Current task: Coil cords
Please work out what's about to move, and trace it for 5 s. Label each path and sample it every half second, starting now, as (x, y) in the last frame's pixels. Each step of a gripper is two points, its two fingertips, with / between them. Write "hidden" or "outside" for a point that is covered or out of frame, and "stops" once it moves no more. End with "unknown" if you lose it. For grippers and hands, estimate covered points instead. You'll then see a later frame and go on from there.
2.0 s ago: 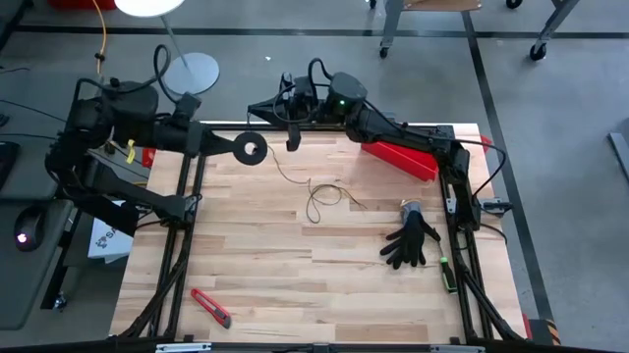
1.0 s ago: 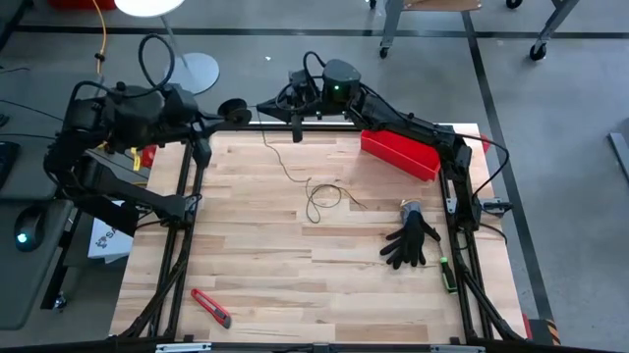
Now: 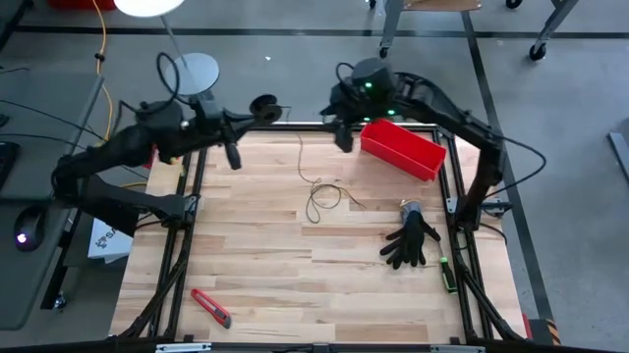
black spool: (265, 109) (283, 113) (292, 119) (292, 122) (294, 120) (298, 115) (303, 110) (307, 112) (312, 115) (308, 127) (290, 154)
robot's left gripper: (258, 117)/(258, 117) (282, 125)/(282, 125) (282, 127)/(282, 127) (282, 129)/(282, 129) (282, 129)/(282, 129) (279, 118)/(279, 118) (292, 116)/(292, 116) (303, 122)/(303, 122) (303, 119)/(303, 119) (301, 125)/(301, 125) (280, 152)/(280, 152)
robot's right gripper: (316, 129)/(319, 117) (328, 143)/(333, 133) (311, 140)/(317, 130) (311, 140)/(314, 134) (311, 135)/(312, 132) (298, 148)/(298, 147) (286, 152)/(286, 152) (284, 141)/(284, 141) (284, 140)/(284, 140) (282, 133)/(282, 133) (281, 132)/(281, 132)

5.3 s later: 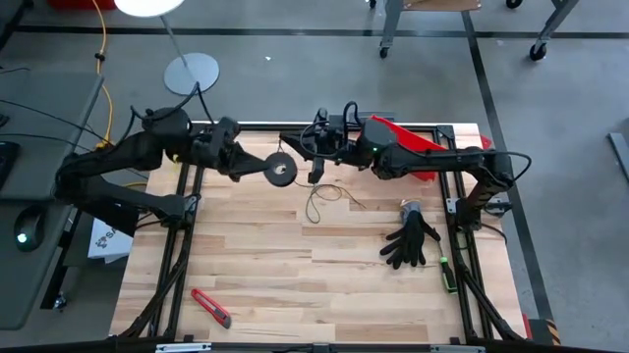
black spool: (280, 170) (266, 155) (263, 134) (265, 124) (268, 115) (277, 114) (286, 113) (288, 113) (288, 112) (287, 111) (281, 104)
thin yellowish cord: (316, 189) (316, 187) (317, 184) (317, 182) stops
robot's left gripper: (269, 170)/(269, 170) (256, 157)/(256, 157) (253, 137)/(253, 137) (255, 125)/(255, 125) (257, 116)/(257, 116) (274, 118)/(274, 119) (279, 114)/(279, 114) (277, 113)/(277, 113) (277, 112)/(277, 112) (276, 111)/(276, 111) (274, 107)/(274, 108)
robot's right gripper: (281, 130)/(281, 130) (281, 131)/(281, 131) (286, 128)/(286, 128) (286, 132)/(286, 132) (287, 137)/(290, 129) (306, 129)/(312, 118) (310, 134)/(316, 125) (307, 133)/(313, 124) (309, 128)/(311, 124) (310, 129)/(312, 126) (309, 135)/(309, 135)

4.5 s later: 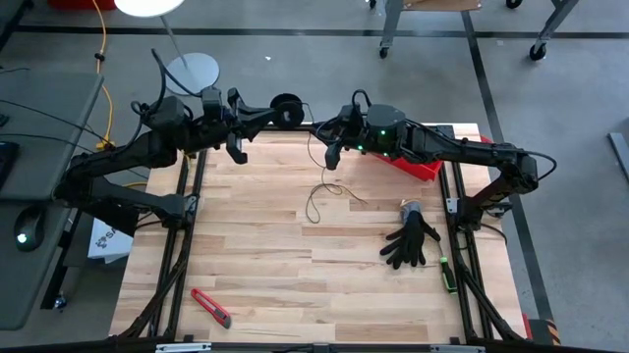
black spool: (287, 111) (281, 104) (277, 99) (280, 101) (284, 104) (285, 104) (286, 106) (287, 109) (288, 112) (288, 120) (286, 119)
robot's left gripper: (276, 111)/(276, 111) (274, 107)/(274, 108) (265, 91)/(265, 91) (271, 94)/(271, 94) (275, 96)/(275, 96) (276, 97)/(276, 97) (278, 101)/(278, 101) (278, 103)/(279, 103) (278, 104)/(279, 104) (280, 111)/(280, 111) (279, 115)/(279, 115)
robot's right gripper: (310, 129)/(312, 126) (309, 135)/(309, 135) (305, 149)/(305, 149) (301, 151)/(301, 151) (302, 152)/(302, 152) (302, 151)/(302, 151) (302, 148)/(302, 148) (302, 147)/(302, 147) (302, 148)/(302, 148) (301, 156)/(301, 156) (302, 164)/(302, 164)

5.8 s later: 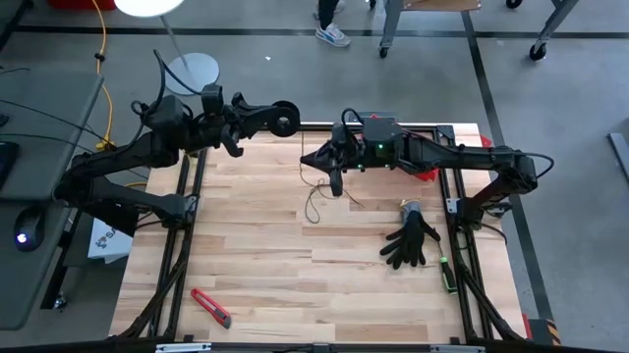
black spool: (283, 119) (286, 110) (293, 103) (293, 101) (288, 100) (284, 96) (286, 88) (295, 96) (300, 109) (296, 120) (283, 131)
thin yellowish cord: (317, 184) (315, 184) (311, 182) (308, 181) (308, 180) (308, 177) (303, 173) (291, 176) (283, 183) stops
robot's left gripper: (277, 108)/(277, 108) (275, 96)/(275, 96) (283, 90)/(283, 90) (283, 86)/(283, 86) (272, 84)/(272, 84) (274, 84)/(274, 84) (269, 72)/(269, 72) (284, 76)/(284, 76) (291, 94)/(291, 94) (295, 103)/(295, 103) (292, 123)/(292, 123)
robot's right gripper: (301, 161)/(301, 161) (298, 151)/(298, 151) (286, 150)/(286, 150) (283, 143)/(283, 143) (284, 139)/(284, 139) (286, 139)/(286, 139) (287, 132)/(287, 132) (284, 130)/(284, 130) (287, 126)/(287, 126) (289, 121)/(289, 121) (293, 106)/(293, 106)

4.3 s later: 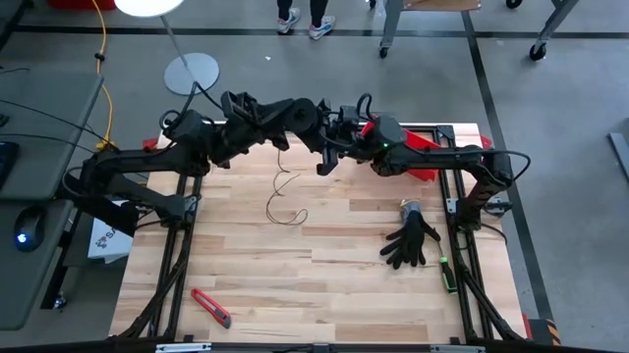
black spool: (302, 116) (289, 127) (276, 138) (266, 143) (265, 140) (274, 132) (279, 123) (278, 112) (277, 101) (286, 101) (284, 110)
robot's left gripper: (294, 103)/(294, 103) (296, 113)/(296, 113) (276, 128)/(276, 128) (260, 129)/(260, 129) (260, 127)/(260, 127) (267, 115)/(267, 115) (273, 112)/(273, 112) (273, 110)/(273, 110) (266, 90)/(266, 90) (283, 81)/(283, 81) (270, 91)/(270, 91)
robot's right gripper: (287, 122)/(287, 122) (291, 110)/(291, 110) (295, 100)/(295, 100) (290, 110)/(290, 110) (294, 151)/(294, 144) (283, 145)/(287, 133) (284, 145)/(288, 133) (284, 143)/(286, 137) (277, 154)/(277, 154) (258, 160)/(258, 160) (250, 153)/(250, 153)

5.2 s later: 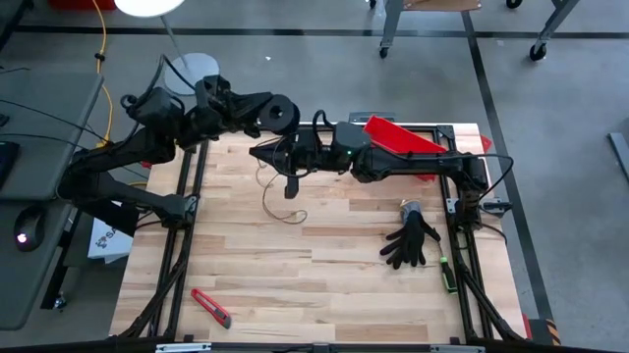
black spool: (278, 114) (276, 117) (272, 111) (257, 105) (246, 100) (253, 95) (254, 91) (254, 108) (274, 122) (285, 120) (287, 121)
robot's left gripper: (272, 95)/(272, 95) (270, 99)/(270, 99) (265, 93)/(265, 93) (246, 96)/(246, 96) (239, 87)/(239, 87) (250, 83)/(250, 83) (252, 84)/(252, 84) (247, 106)/(247, 106) (271, 118)/(271, 118) (284, 117)/(284, 117) (287, 116)/(287, 116)
robot's right gripper: (251, 151)/(251, 151) (253, 153)/(253, 153) (253, 163)/(253, 163) (268, 146)/(268, 146) (272, 142)/(272, 142) (273, 137)/(273, 136) (274, 149)/(275, 136) (279, 133)/(283, 118) (289, 137)/(291, 123) (293, 137)/(294, 122) (294, 129)/(294, 128)

